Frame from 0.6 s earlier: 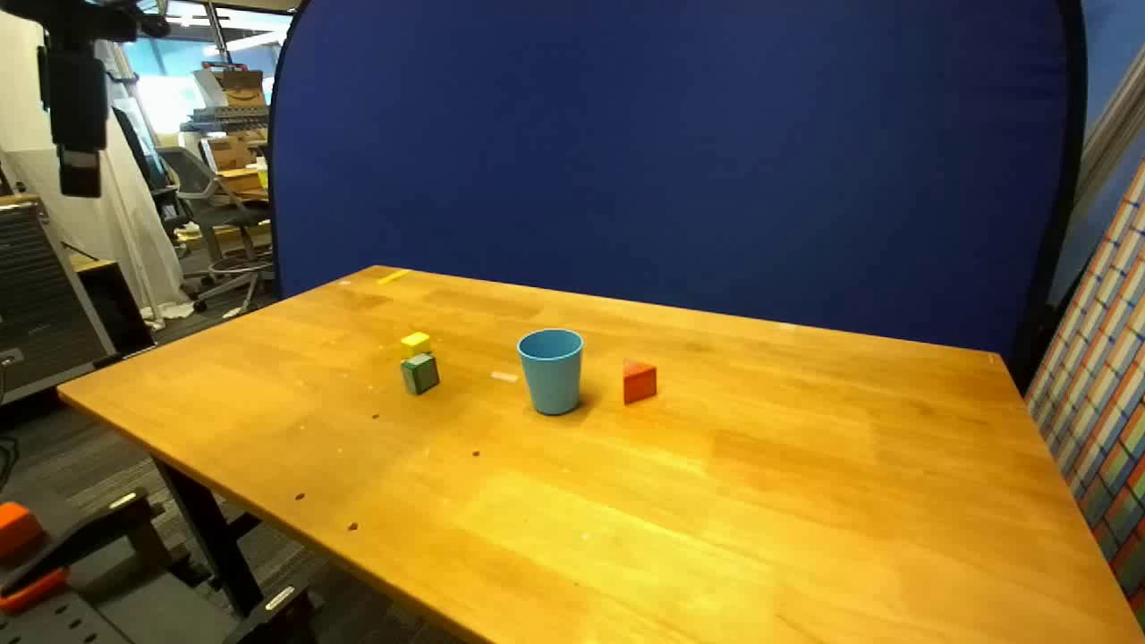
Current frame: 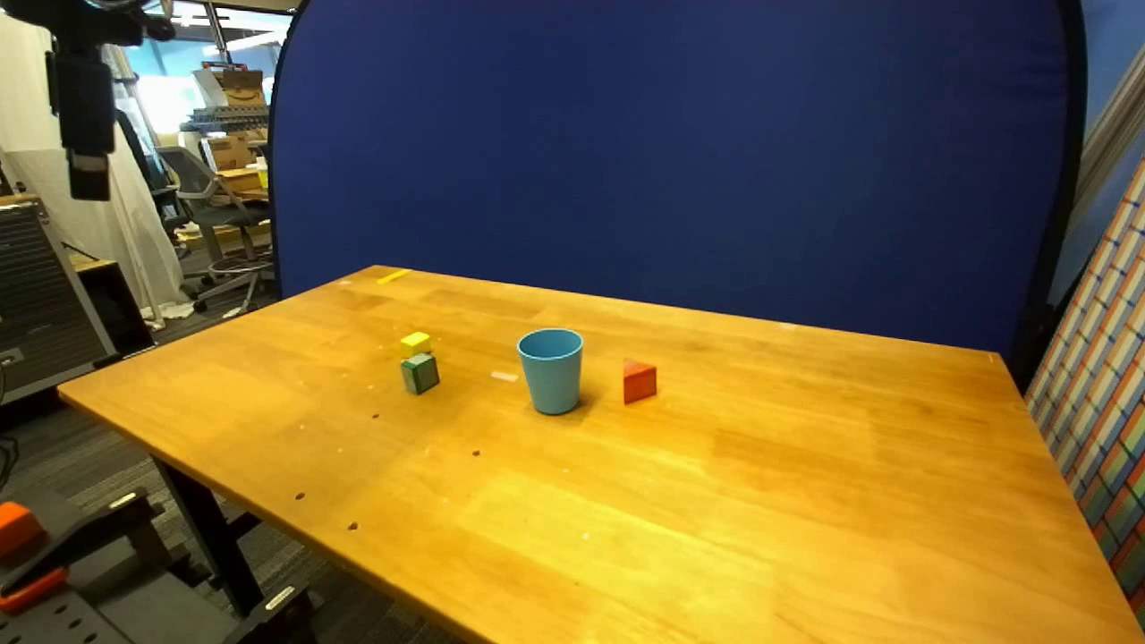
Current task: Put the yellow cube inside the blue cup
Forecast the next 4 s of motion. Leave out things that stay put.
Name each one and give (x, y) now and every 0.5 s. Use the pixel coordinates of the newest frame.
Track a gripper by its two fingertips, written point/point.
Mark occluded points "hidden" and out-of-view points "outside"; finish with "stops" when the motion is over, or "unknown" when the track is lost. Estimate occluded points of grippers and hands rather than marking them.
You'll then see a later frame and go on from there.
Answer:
yellow cube: (417, 347) (417, 347) (417, 347) (417, 347) (415, 347) (416, 346) (446, 325) (500, 293) (524, 286)
gripper: (94, 198)/(87, 167) (225, 282)/(205, 255) (328, 330)/(297, 310) (390, 345)/(359, 326) (415, 359)/(383, 340) (424, 365)/(406, 356) (447, 343)/(435, 338) (499, 309)/(489, 303) (526, 310)/(519, 302)

